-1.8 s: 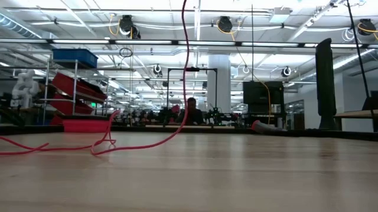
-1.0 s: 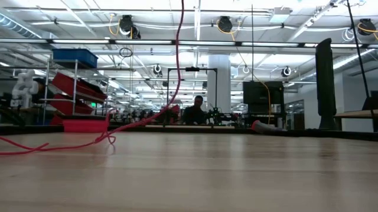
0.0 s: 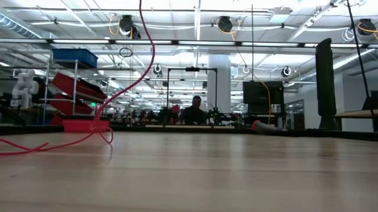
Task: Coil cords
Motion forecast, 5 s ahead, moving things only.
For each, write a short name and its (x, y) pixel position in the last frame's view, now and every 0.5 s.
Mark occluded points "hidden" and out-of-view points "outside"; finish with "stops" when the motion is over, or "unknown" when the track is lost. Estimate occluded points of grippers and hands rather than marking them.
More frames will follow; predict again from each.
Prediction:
red cord: (99, 111) (103, 117) (103, 114) (103, 111) (109, 136) (106, 140) stops

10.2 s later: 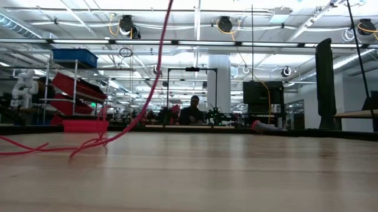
red cord: (104, 132) (102, 130) (102, 130) (102, 130) (100, 124) (95, 116) (93, 109) (88, 105) (89, 117) stops

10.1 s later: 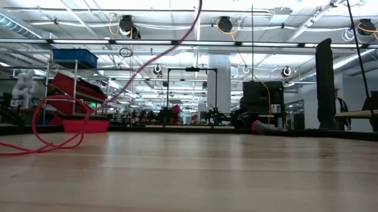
red cord: (89, 111) (86, 107) (86, 107) (86, 107) (85, 107) (86, 107) (89, 107) (112, 117) (125, 122) (124, 119) (123, 118)

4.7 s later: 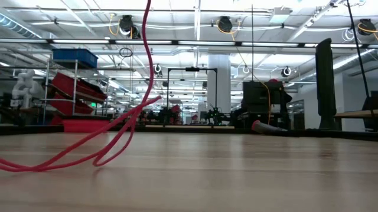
red cord: (123, 118) (123, 117) (122, 117) (123, 118) (119, 114) (110, 104) (100, 91) (85, 67) (74, 53) (82, 93) (106, 161)

